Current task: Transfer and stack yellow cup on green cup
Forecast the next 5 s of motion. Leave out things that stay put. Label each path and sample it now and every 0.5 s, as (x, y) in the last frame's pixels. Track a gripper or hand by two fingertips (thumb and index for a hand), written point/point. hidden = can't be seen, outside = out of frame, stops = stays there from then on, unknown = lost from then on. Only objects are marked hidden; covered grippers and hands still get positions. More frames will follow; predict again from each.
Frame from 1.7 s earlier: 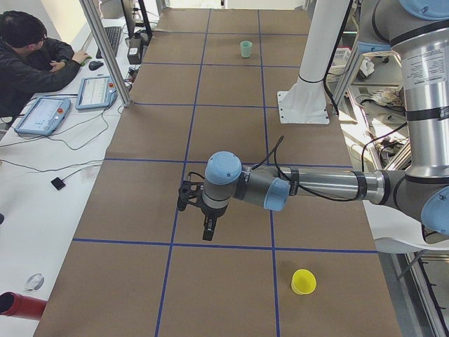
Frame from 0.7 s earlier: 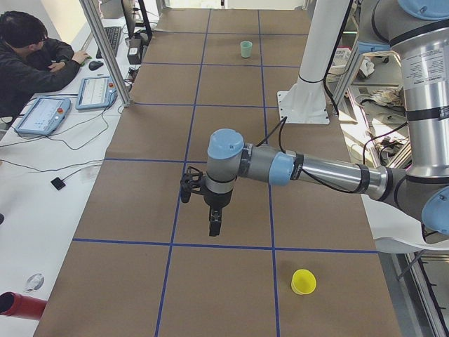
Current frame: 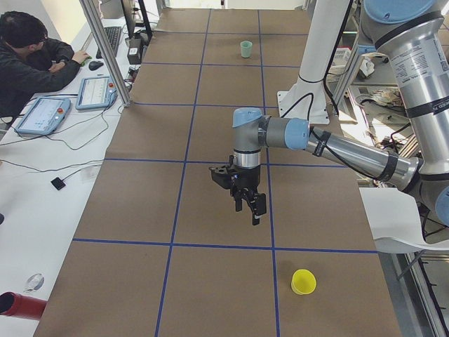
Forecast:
robot's left gripper: (255, 225)/(240, 212) (282, 231)/(259, 227) (304, 236)/(279, 238) (315, 250)/(291, 255) (323, 256)/(300, 262) (324, 264)/(301, 271) (323, 264)/(299, 271) (314, 265)/(290, 271) (310, 269)/(286, 274) (309, 272)/(285, 277) (311, 283)/(287, 288)

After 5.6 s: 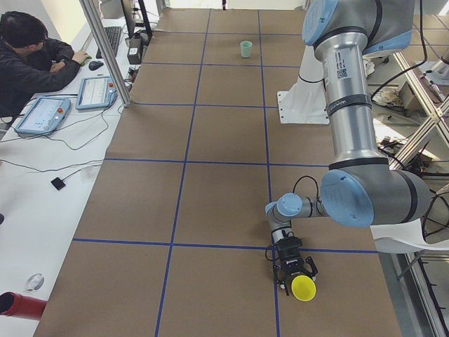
yellow cup: (303, 286) (301, 287) (283, 278) (232, 247) (180, 217) (142, 186) (154, 157) (167, 128) (187, 122) (200, 117) (213, 112)
robot's left gripper: (313, 290)/(289, 296) (313, 296)/(293, 301) (308, 293)/(289, 297) (246, 273)/(227, 273) (176, 237)/(161, 231) (142, 192)/(133, 182) (147, 150)/(144, 137) (167, 136)/(171, 121) (188, 129)/(196, 116) (197, 128)/(205, 116) (209, 126)/(216, 114)
robot's right gripper: (224, 13)/(223, 8) (224, 13)/(223, 8) (224, 13)/(223, 8) (224, 13)/(223, 8) (223, 13)/(222, 8) (222, 13)/(221, 8) (218, 18)/(216, 13) (217, 19)/(215, 16) (209, 30)/(209, 26) (207, 51)/(206, 48) (209, 75)/(209, 73)

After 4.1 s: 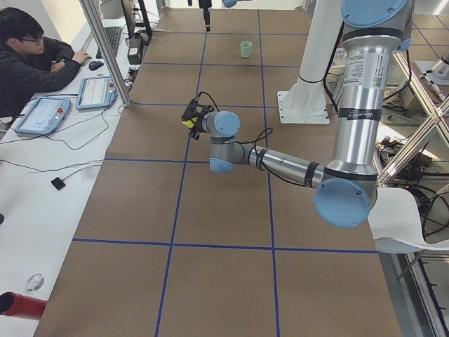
yellow cup: (190, 121) (203, 116) (215, 111) (227, 106) (231, 103) (233, 101) (236, 98) stops
robot's left gripper: (191, 129)/(198, 116) (198, 128)/(206, 116) (212, 124)/(219, 113) (226, 112)/(234, 102) (232, 107)/(239, 98) (234, 105)/(241, 95) stops
robot's right gripper: (209, 33)/(208, 30) (207, 56)/(206, 53) (211, 77)/(210, 75) (219, 84)/(218, 82) (220, 88)/(219, 86) (223, 93)/(223, 89) (223, 95)/(224, 90) (224, 96)/(225, 90) (227, 94)/(228, 89) (231, 94)/(231, 89) (235, 96)/(234, 91)

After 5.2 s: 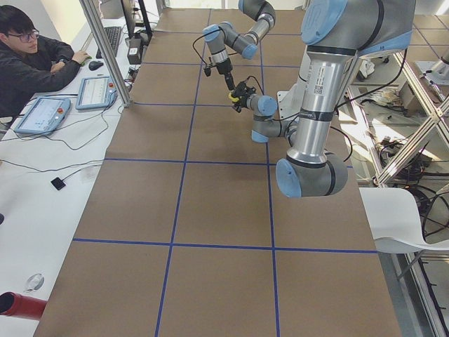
yellow cup: (236, 97) (236, 97) (236, 97) (236, 96) (236, 96) (236, 96) (236, 96) (236, 95) (223, 80) (209, 64) (209, 50)
robot's left gripper: (234, 102)/(242, 93) (234, 102)/(242, 92) (234, 102)/(242, 92) (234, 101)/(242, 91) (234, 101)/(242, 91) (234, 101)/(242, 91) (234, 101)/(242, 90) (234, 102)/(243, 89) (233, 103)/(243, 90) (221, 116)/(231, 102) (190, 140)/(198, 125)
robot's right gripper: (235, 97)/(235, 92) (237, 97)/(236, 93) (237, 97)/(236, 94) (237, 97)/(237, 94) (237, 96)/(237, 95) (238, 96)/(238, 95) (238, 96)/(238, 95) (239, 94)/(239, 94) (228, 86)/(228, 86) (207, 64)/(207, 64) (198, 43)/(198, 43)

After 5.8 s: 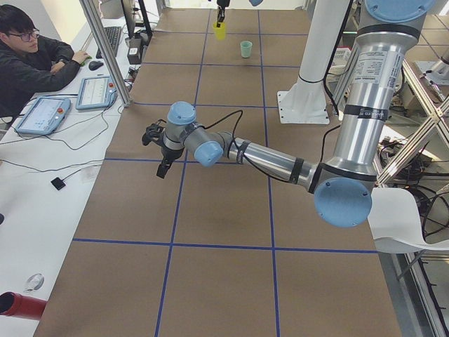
yellow cup: (220, 30) (235, 32) (238, 34) (241, 36) (243, 39) (247, 45) stops
robot's left gripper: (162, 177)/(172, 160) (162, 181)/(172, 164) (161, 183)/(171, 166) (161, 183)/(171, 166) (161, 183)/(171, 166) (161, 182)/(171, 165) (157, 187)/(168, 170) (149, 211)/(164, 193) (168, 248)/(182, 225) (182, 259)/(193, 235) (179, 252)/(191, 229)
robot's right gripper: (218, 30)/(218, 29) (233, 31)/(233, 30) (239, 34)/(239, 34) (241, 37)/(241, 37) (241, 37)/(241, 37) (241, 38)/(241, 36) (240, 38)/(239, 31) (233, 34)/(232, 27) (218, 24)/(219, 18) (216, 16)/(216, 9) (220, 9)/(219, 4)

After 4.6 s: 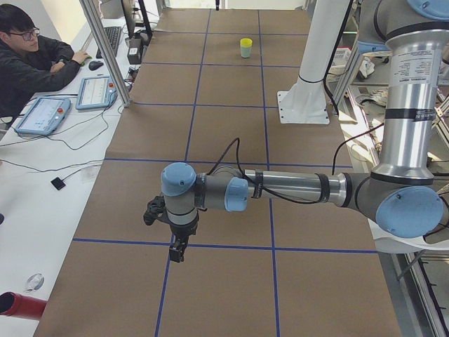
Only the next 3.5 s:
hand on the left: (53, 64)/(51, 72) (53, 64)/(51, 72) (50, 60)/(47, 67) (45, 55)/(42, 60) (39, 49)/(37, 53) (42, 49)/(39, 54) (45, 49)/(41, 54) (48, 47)/(43, 55)
robot's left gripper: (181, 258)/(193, 234) (179, 252)/(191, 229) (182, 254)/(194, 230) (185, 249)/(197, 225) (186, 247)/(197, 224) (186, 245)/(198, 222) (186, 241)/(197, 218) (185, 240)/(197, 217)
robot's right gripper: (217, 13)/(217, 7) (221, 9)/(220, 4) stops

